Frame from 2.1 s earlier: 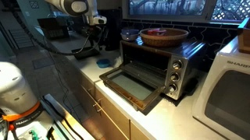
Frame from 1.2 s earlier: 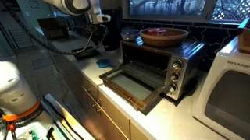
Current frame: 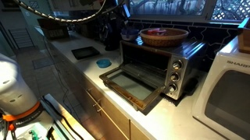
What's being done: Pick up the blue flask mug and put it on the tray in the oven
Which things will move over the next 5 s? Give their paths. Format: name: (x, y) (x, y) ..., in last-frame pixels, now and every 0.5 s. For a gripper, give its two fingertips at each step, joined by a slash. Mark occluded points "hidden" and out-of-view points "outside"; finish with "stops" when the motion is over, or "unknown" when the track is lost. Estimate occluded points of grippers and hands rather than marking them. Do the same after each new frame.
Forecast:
blue flask mug: (130, 34) (130, 34) (130, 34) (130, 34) (130, 34) (130, 34) (130, 34) (129, 34) (128, 32) (127, 29) (123, 29)
black robot gripper: (116, 23)/(128, 20) (117, 24)/(129, 21) (119, 27)/(131, 24) (120, 29)/(131, 26) (120, 31)/(131, 28) (121, 32)/(131, 29) (123, 33)/(129, 31) (124, 33)/(127, 32) (123, 32)/(126, 30) (122, 29)/(124, 28) (118, 28)/(121, 27)

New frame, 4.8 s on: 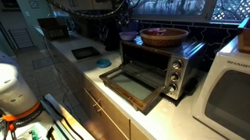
blue flask mug: (125, 27) (120, 32) (114, 36) (111, 42) (112, 49) (117, 55) (126, 56) (132, 54) (136, 53) (139, 53) (142, 53)
black robot gripper: (121, 26)/(123, 25) (115, 31)/(117, 30) (109, 36)/(112, 34) (105, 41)/(108, 40) (107, 49)/(109, 47) (111, 56)/(114, 54) (119, 57)/(122, 55) (125, 55)/(128, 54) (129, 55)/(132, 53) (133, 54)/(136, 52) (136, 55)/(138, 53)

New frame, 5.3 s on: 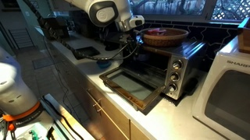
black robot gripper: (137, 55)/(139, 53) (137, 55)/(140, 53) (135, 55)/(141, 53) (133, 55)/(141, 53) (134, 55)/(142, 53) (135, 56)/(144, 53) (137, 56)/(145, 54) (135, 56)/(143, 53) (132, 55)/(141, 53) (129, 54)/(138, 52) (118, 47)/(129, 44)

